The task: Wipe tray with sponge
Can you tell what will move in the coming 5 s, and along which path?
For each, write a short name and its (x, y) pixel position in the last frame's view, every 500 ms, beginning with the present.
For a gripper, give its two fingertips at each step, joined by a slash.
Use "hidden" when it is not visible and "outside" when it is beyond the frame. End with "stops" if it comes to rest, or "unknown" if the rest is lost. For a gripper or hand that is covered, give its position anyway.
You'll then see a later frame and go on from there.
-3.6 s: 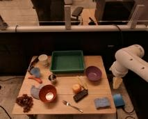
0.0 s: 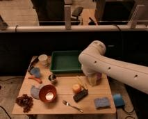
blue sponge: (102, 103) (102, 103) (102, 103) (102, 103) (102, 103) (102, 103) (102, 103) (102, 103) (102, 102) (101, 99) (101, 97)
robot's right gripper: (92, 84)/(82, 68) (91, 84)/(81, 69) (97, 89)/(88, 72) (99, 94)/(90, 77) (100, 97)/(92, 80) (102, 99)/(94, 83) (103, 104)/(95, 87) (104, 107)/(97, 90) (102, 104)/(98, 94) (100, 100)/(100, 99) (100, 99)/(100, 98)

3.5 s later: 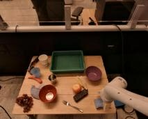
blue sponge: (102, 103) (102, 102) (101, 99) (101, 97) (101, 95) (101, 92) (100, 90) (98, 87) (96, 85) (93, 82) (91, 79)
robot's right gripper: (104, 107)/(97, 90) (102, 104)/(98, 94) (100, 100)/(100, 99) (100, 99)/(100, 98) (102, 93)/(101, 92) (103, 88)/(102, 87) (99, 87)/(99, 86) (96, 85)/(96, 84) (93, 82)/(92, 81) (89, 79)/(89, 78) (86, 75)/(85, 74)

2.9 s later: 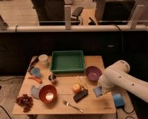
blue sponge: (101, 90) (98, 88) (96, 85) (94, 82) (91, 80) (89, 77) (87, 75) (84, 72) (82, 69) (80, 67) (77, 64)
robot's right gripper: (100, 87)/(99, 86) (97, 85)/(96, 84) (93, 82)/(92, 81) (90, 79)/(89, 79) (86, 76)/(86, 75) (84, 72)/(83, 71) (82, 70)/(82, 69) (81, 67)/(80, 66) (80, 65)/(79, 64) (78, 63)/(77, 63) (76, 62)/(75, 62)

